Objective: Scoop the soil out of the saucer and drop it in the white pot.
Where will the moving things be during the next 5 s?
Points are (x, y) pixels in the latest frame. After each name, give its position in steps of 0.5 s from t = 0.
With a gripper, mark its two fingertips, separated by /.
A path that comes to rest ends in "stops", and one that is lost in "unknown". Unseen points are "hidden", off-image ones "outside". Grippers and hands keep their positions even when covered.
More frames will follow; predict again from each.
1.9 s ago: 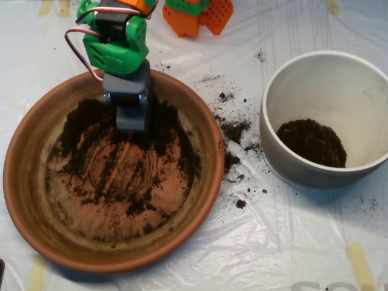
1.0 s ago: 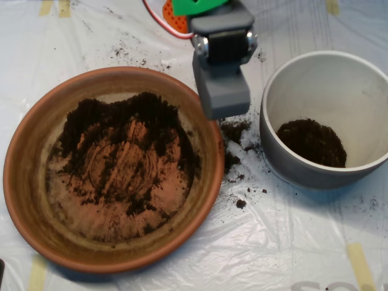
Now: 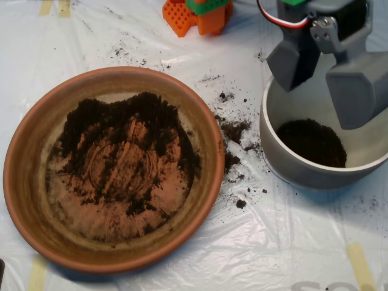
gripper: (333, 102)/(292, 88) (334, 82)/(292, 75) (256, 76)/(231, 69) (148, 134)/(155, 95) (156, 151)/(159, 109) (147, 140)/(147, 124) (149, 125)/(149, 125) (204, 109)/(204, 109) (326, 109)/(307, 101) (311, 94)/(268, 80) (249, 89)/(241, 86)

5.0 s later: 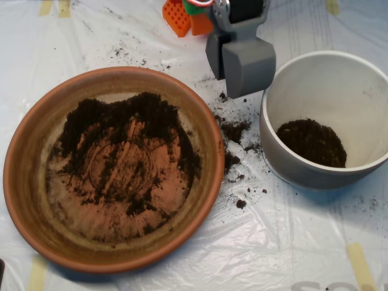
gripper: (249, 89)/(241, 86) (248, 86)/(248, 86) (243, 92)/(242, 92) (240, 96)/(240, 96) stops

